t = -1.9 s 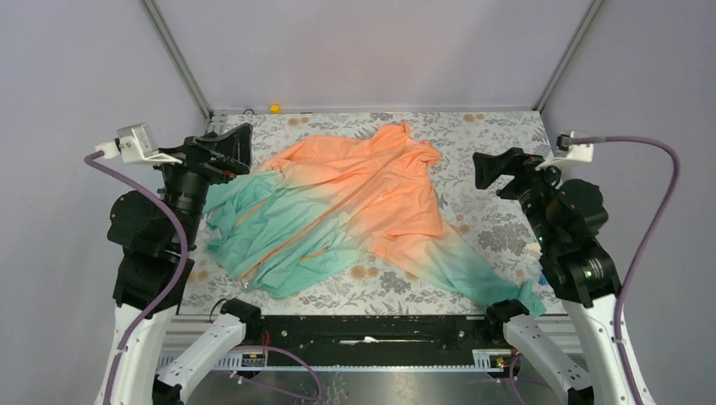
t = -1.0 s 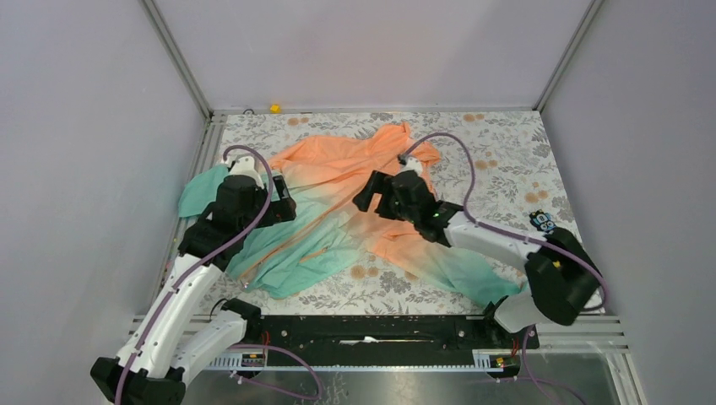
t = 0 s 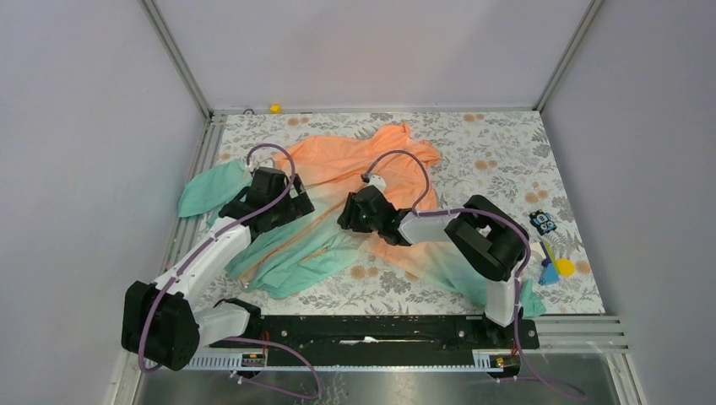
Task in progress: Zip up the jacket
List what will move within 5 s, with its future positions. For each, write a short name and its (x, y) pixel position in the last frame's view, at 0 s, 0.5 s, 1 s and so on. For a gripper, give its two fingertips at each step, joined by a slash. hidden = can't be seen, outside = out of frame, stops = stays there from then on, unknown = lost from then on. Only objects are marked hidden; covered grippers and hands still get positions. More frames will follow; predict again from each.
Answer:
robot's left gripper: (282, 218)/(311, 205) (262, 209)/(291, 194) (287, 210)/(310, 196) (290, 183)/(315, 170) (249, 195)/(281, 183) (226, 193)/(261, 181) (226, 202)/(262, 193) (231, 202)/(267, 194) (253, 213)/(285, 204) (284, 244)/(307, 239) (275, 241)/(302, 237)
robot's right gripper: (340, 221)/(351, 222) (352, 210)/(361, 212) (366, 193)/(376, 197) (377, 171)/(392, 177) (353, 173)/(377, 175) (284, 258)/(305, 261) (251, 278)/(267, 283) (267, 276)/(267, 276) (294, 273)/(294, 273) stops

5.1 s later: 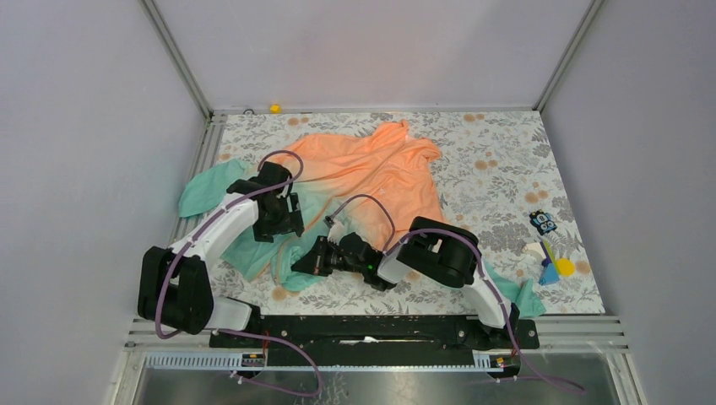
robot's left gripper: (272, 240)/(299, 234) (285, 243)/(302, 239) (291, 238)/(306, 234) (286, 242)/(307, 238) (296, 239)/(299, 238) (298, 234)/(300, 233) (300, 235)/(303, 234) (293, 236)/(314, 228) (297, 249)/(315, 241) (306, 248)/(308, 248) (306, 240)/(306, 240)
robot's right gripper: (292, 267)/(292, 267) (292, 268)/(292, 268) (295, 268)/(301, 267) (301, 261)/(309, 256) (300, 261)/(312, 254) (282, 265)/(304, 253) (279, 261)/(297, 256) (296, 253)/(296, 253) (294, 261)/(294, 261) (294, 264)/(300, 258) (290, 270)/(311, 268)

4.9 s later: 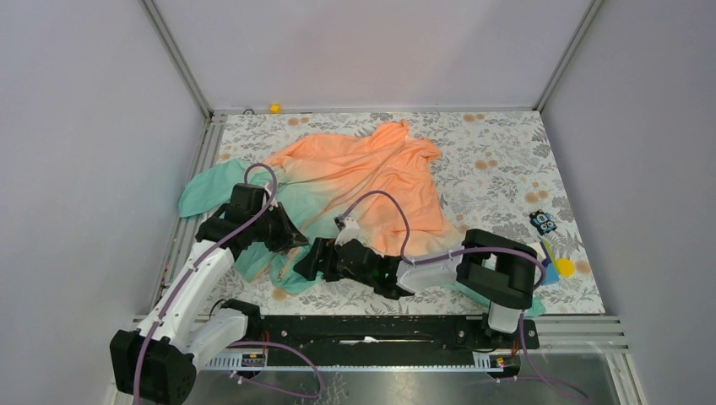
robot's left gripper: (306, 241)/(306, 240) (305, 237)/(306, 237) (305, 240)/(306, 240) (305, 240)/(306, 240) (300, 239)/(307, 235) (293, 248)/(306, 242) (294, 266)/(311, 259) (286, 262)/(311, 255) (291, 268)/(316, 262) (299, 266)/(311, 263) (302, 266)/(306, 265)
robot's right gripper: (295, 267)/(315, 266) (282, 265)/(302, 262) (287, 258)/(303, 257) (286, 260)/(299, 258) (286, 261)/(286, 261) (296, 259)/(296, 259) (297, 254)/(297, 254) (296, 257)/(296, 257) (294, 258)/(294, 258) (292, 255)/(292, 255) (294, 247)/(298, 247)

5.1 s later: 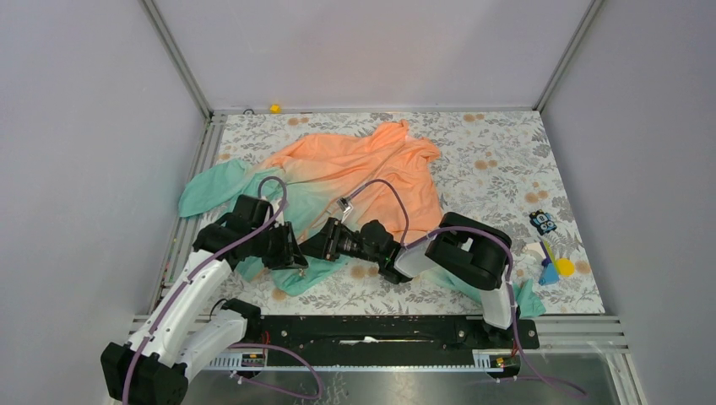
robot's left gripper: (302, 265)/(307, 264) (303, 267)/(304, 266) (298, 261)/(299, 261) (297, 261)/(298, 260) (298, 261)/(299, 261) (294, 260)/(312, 257) (274, 240)/(295, 233) (263, 224)/(286, 216) (288, 236)/(295, 233) (253, 225)/(279, 212) (259, 242)/(281, 234)
robot's right gripper: (295, 248)/(298, 249) (295, 248)/(299, 249) (308, 246)/(324, 254) (296, 242)/(310, 248) (293, 249)/(302, 252) (301, 253)/(301, 253) (308, 251)/(308, 251) (304, 237)/(304, 237) (291, 222)/(291, 222) (312, 238)/(312, 238) (324, 237)/(324, 237)

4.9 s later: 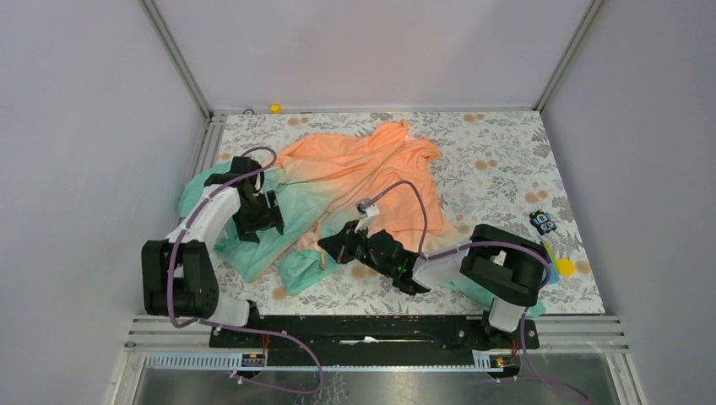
robot's left gripper: (259, 240)/(281, 232) (270, 248)/(292, 242) (281, 247)/(285, 246) (279, 231)/(280, 231) (289, 199)/(290, 198) (274, 232)/(301, 222) (285, 248)/(292, 246) (296, 206)/(297, 206) (286, 200)/(304, 192) (286, 225)/(300, 221) (290, 235)/(303, 232)

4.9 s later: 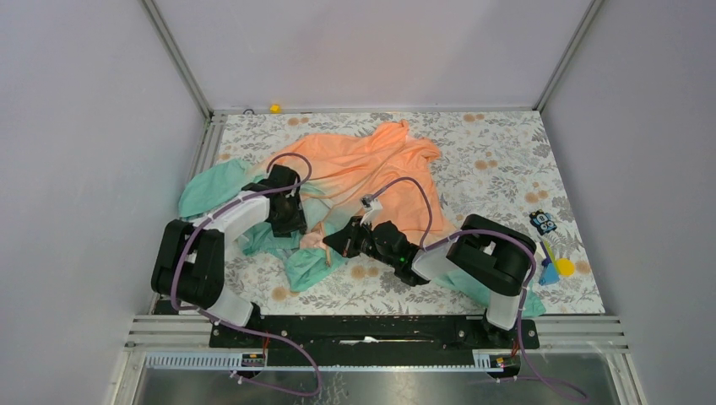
robot's left gripper: (290, 234)/(303, 231) (292, 224)/(292, 224) (295, 220)/(295, 220) (302, 220)/(303, 220) (304, 215)/(305, 215) stops
robot's right gripper: (324, 239)/(324, 239) (322, 237)/(322, 237) (312, 229)/(312, 229) (316, 218)/(316, 218) (315, 210)/(315, 210) stops

